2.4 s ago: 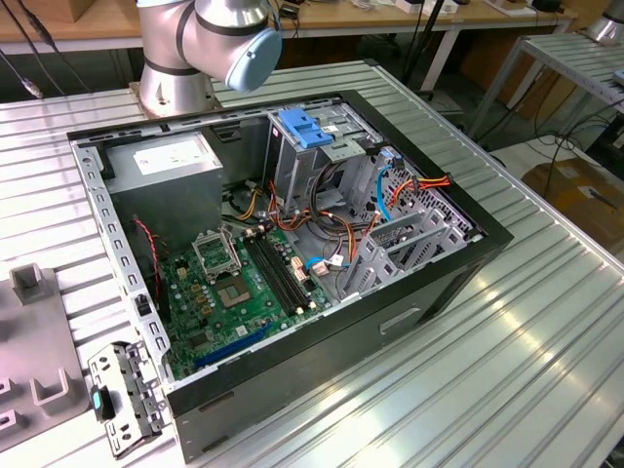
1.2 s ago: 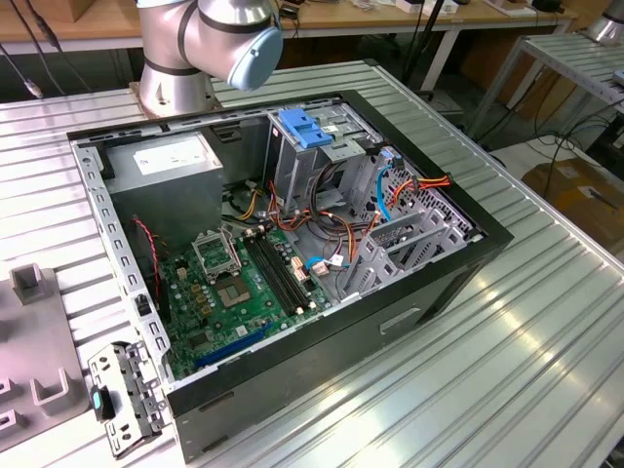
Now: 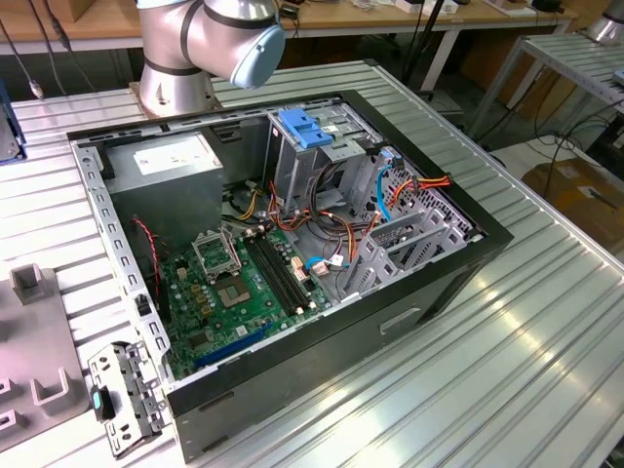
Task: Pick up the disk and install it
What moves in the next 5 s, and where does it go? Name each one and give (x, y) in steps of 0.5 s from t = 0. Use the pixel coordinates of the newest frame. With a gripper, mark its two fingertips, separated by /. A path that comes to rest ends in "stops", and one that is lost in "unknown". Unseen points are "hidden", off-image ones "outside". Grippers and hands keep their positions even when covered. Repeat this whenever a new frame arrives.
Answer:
hard disk in blue caddy: (0, 112) (3, 104) (6, 97) (9, 89) (15, 83) (32, 81) (48, 80) (67, 78) (93, 76) (123, 73) (158, 69)
gripper: outside outside outside outside outside outside outside (6, 42)/(11, 61) (40, 39)/(47, 58) (67, 37)/(75, 55) (101, 35)/(110, 52)

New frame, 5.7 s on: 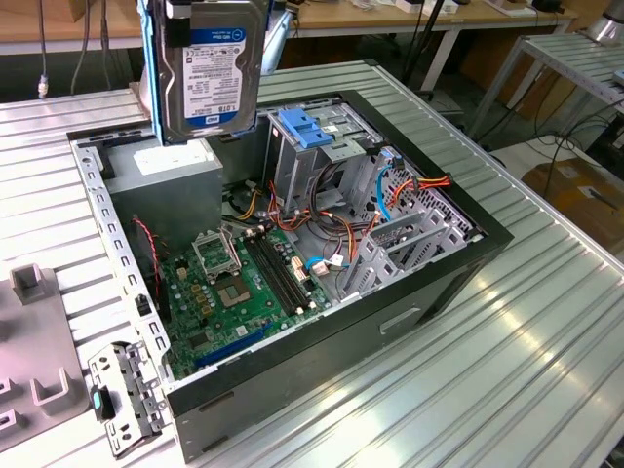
hard disk in blue caddy: (207, 64) (211, 64) (211, 64) (211, 64) (212, 66) (213, 68) (215, 70) (216, 71) (217, 73) stops
gripper: (162, 32)/(173, 47) (172, 32)/(183, 47) (172, 31)/(183, 47) (173, 31)/(183, 47) (174, 33)/(185, 49) (176, 35)/(187, 51) (176, 36)/(188, 52) (177, 37)/(188, 52) (178, 38)/(189, 54) stops

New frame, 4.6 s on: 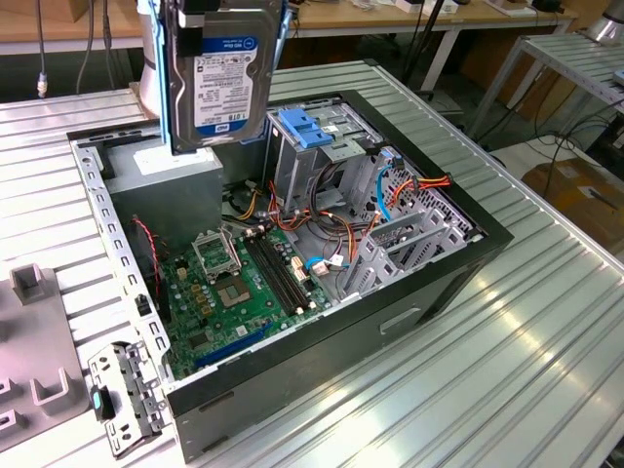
hard disk in blue caddy: (218, 74) (220, 76) (222, 78) (224, 80) (227, 84) (230, 87) (233, 91) (234, 91) (234, 92) (244, 97) (253, 102)
gripper: (179, 40)/(191, 56) (180, 42)/(192, 58) (182, 44)/(194, 60) (185, 48)/(197, 64) (189, 52)/(201, 69) (191, 55)/(204, 73) (194, 59)/(207, 77) (195, 60)/(208, 78) (195, 60)/(208, 78) (196, 61)/(208, 79) (203, 71)/(217, 89)

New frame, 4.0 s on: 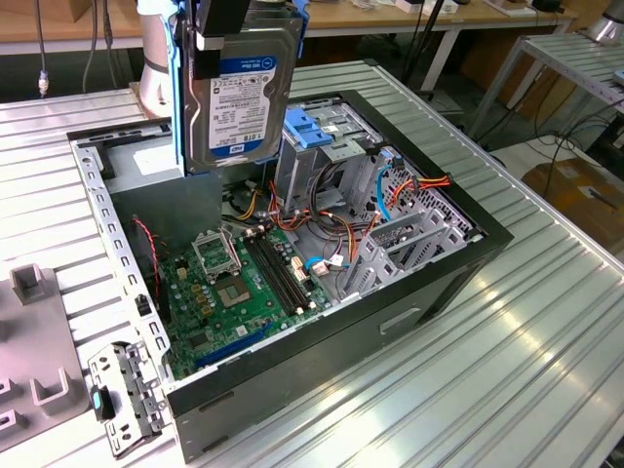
hard disk in blue caddy: (234, 92) (244, 97) (253, 102) (263, 107) (272, 112) (278, 113) (304, 124) (329, 125) (353, 121) (368, 132) (382, 143)
gripper: (195, 60)/(208, 78) (196, 61)/(208, 79) (203, 71)/(217, 89) (215, 85)/(230, 105) (233, 84)/(248, 103) (241, 83)/(257, 102) (257, 100)/(273, 120) (299, 98)/(315, 117) (327, 94)/(344, 112) (337, 105)/(355, 123) (359, 119)/(377, 137)

